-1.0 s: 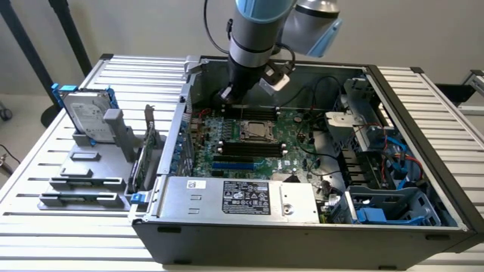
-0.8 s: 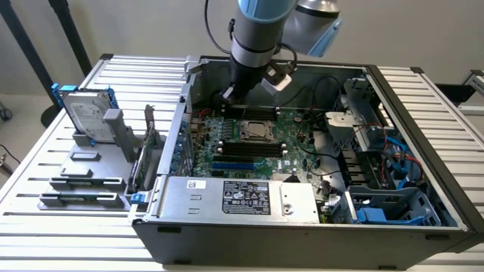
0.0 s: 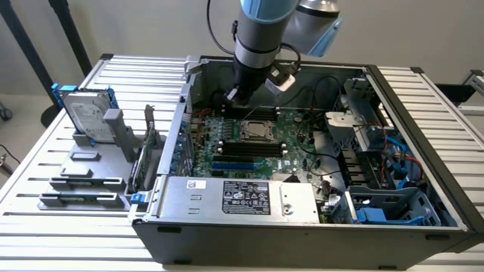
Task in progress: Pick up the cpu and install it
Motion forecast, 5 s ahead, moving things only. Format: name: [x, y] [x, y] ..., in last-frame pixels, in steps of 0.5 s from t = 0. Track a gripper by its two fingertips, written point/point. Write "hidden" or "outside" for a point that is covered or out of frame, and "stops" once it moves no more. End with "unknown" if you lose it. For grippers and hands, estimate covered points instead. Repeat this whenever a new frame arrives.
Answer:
gripper: [243, 103]/[243, 103] [245, 105]/[245, 105] [246, 108]/[246, 107] [246, 110]/[247, 110] [246, 112]/[246, 112] [245, 114]/[245, 114] stops

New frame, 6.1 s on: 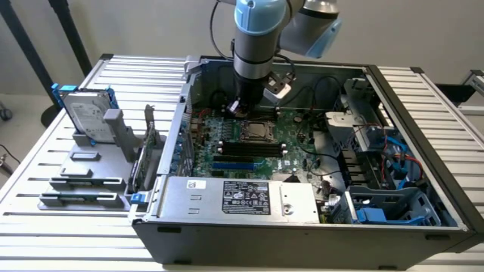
gripper: [246, 118]/[247, 117] [247, 118]/[248, 118] [248, 118]/[249, 118] [249, 118]/[250, 118] [250, 119]/[251, 119] [251, 119]/[252, 119] [253, 119]/[253, 119] [255, 119]/[255, 119] [256, 120]/[256, 119] [258, 120]/[258, 119] [260, 120]/[260, 120]

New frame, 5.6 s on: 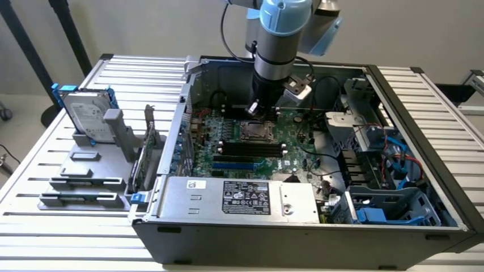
thin metal socket lever: [269, 131] [269, 131] [269, 131] [269, 131] [269, 131] [268, 131] [266, 131] [264, 131] [263, 132] [261, 134] [259, 135]
gripper: [262, 120]/[262, 120] [262, 119]/[262, 119] [262, 117]/[262, 117] [262, 118]/[262, 118] [262, 118]/[262, 118] [259, 119]/[259, 119] [255, 121]/[256, 121] [252, 123]/[252, 123] [250, 127]/[250, 126] [248, 129]/[248, 129] [246, 129]/[246, 128]

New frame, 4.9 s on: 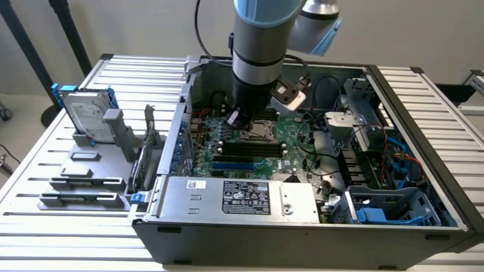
gripper: [247, 128]/[247, 128] [244, 129]/[245, 129] [244, 130]/[244, 130] [243, 131]/[243, 131] [242, 132]/[242, 132] [240, 133]/[240, 133] [238, 134]/[238, 134] stops

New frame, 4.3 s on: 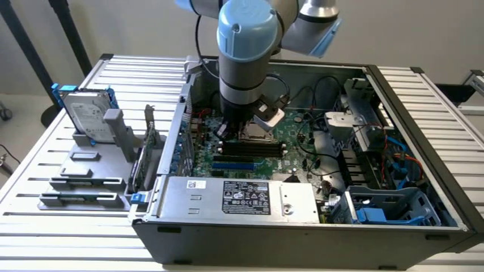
gripper: [237, 137]/[237, 137] [237, 138]/[237, 137] [236, 138]/[236, 138] [236, 138]/[236, 138] [236, 138]/[236, 138] [236, 138]/[236, 138] [236, 136]/[236, 136] [236, 133]/[236, 132] [236, 130]/[236, 130] stops

